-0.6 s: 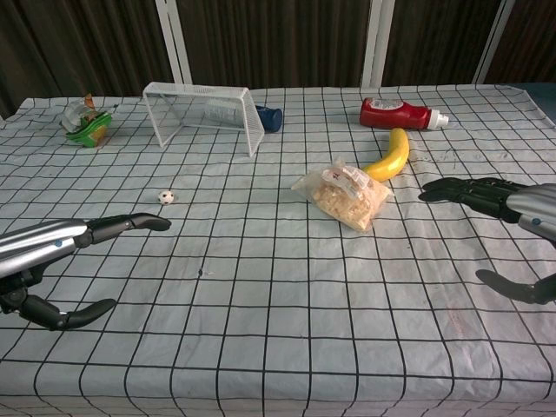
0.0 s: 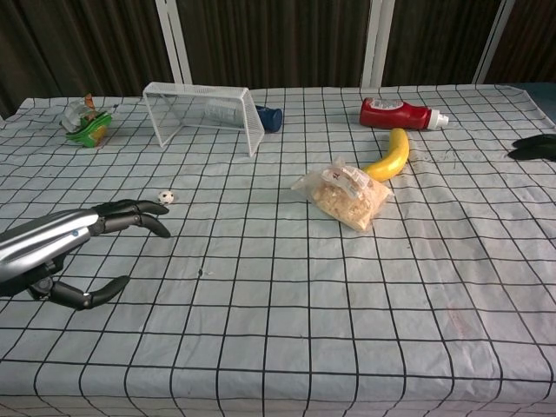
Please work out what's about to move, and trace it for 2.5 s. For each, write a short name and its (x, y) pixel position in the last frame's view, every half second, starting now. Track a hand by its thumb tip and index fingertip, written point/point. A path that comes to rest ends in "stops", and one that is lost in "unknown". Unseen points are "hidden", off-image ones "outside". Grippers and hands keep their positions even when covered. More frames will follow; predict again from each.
small toy soccer ball: (166, 197) (166, 197) (166, 197) (174, 187) (209, 145) (221, 136)
left robot hand: (129, 278)/(169, 235) (156, 222)/(161, 227) (154, 210)/(158, 216) (158, 195)/(160, 187) (146, 146)/(150, 82) (83, 154)/(106, 79)

